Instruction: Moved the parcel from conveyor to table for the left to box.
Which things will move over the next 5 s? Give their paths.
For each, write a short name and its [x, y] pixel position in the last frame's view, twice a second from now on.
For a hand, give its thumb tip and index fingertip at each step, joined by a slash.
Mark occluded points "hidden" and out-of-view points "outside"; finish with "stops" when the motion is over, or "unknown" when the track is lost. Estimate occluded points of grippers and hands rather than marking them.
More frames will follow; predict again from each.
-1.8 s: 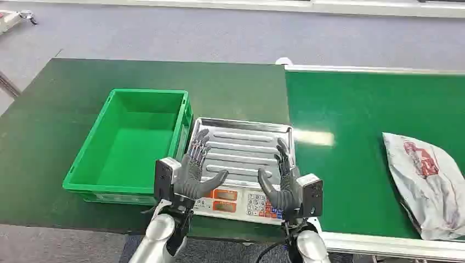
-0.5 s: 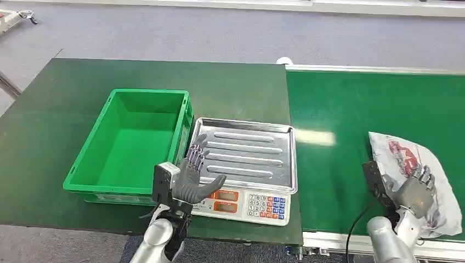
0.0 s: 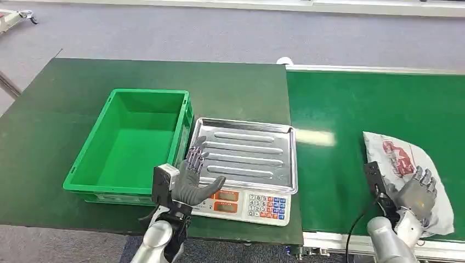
white parcel bag with red print: [408, 184] [408, 185] [403, 185] [391, 181] [378, 171] [365, 153] [326, 146] [287, 138] [246, 145] [236, 157] [247, 163]
left robot hand: [223, 178]/[203, 137] [220, 177]/[201, 136] [218, 176]/[199, 136] [217, 177]/[198, 137] [216, 177]/[197, 137] [215, 176]/[195, 136] [212, 175]/[191, 136] [210, 173]/[187, 135] [204, 169]/[185, 134] [204, 169]/[182, 131] [217, 170]/[196, 124]
right robot hand: [387, 182]/[419, 168] [388, 192]/[414, 183] [388, 197]/[408, 192] [385, 195]/[401, 188] [378, 182]/[394, 172] [372, 158]/[386, 144] [318, 156]/[328, 139] [264, 154]/[270, 135] [227, 164]/[232, 143] [235, 171]/[247, 133] [258, 175]/[275, 135]

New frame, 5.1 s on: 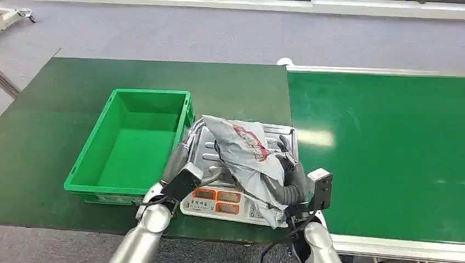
white parcel bag with red print: [250, 164] [255, 166] [264, 167] [262, 165] [244, 152] [215, 132] [173, 116] [125, 123] [117, 135] [130, 140] [123, 147]
left robot hand: [220, 171]/[200, 122] [231, 172]/[218, 116] [256, 198]/[280, 161] [252, 188]/[272, 163] [234, 170]/[250, 149] [207, 146]/[219, 124] [160, 126]/[168, 101] [116, 133]/[116, 108] [111, 141]/[104, 112] [143, 142]/[124, 105] [175, 136]/[152, 96]
right robot hand: [263, 176]/[281, 136] [272, 173]/[291, 131] [270, 171]/[286, 137] [272, 166]/[286, 134] [276, 167]/[289, 136] [280, 171]/[294, 142] [286, 179]/[302, 151] [292, 183]/[308, 155] [293, 183]/[310, 155] [294, 178]/[311, 151] [289, 168]/[307, 140]

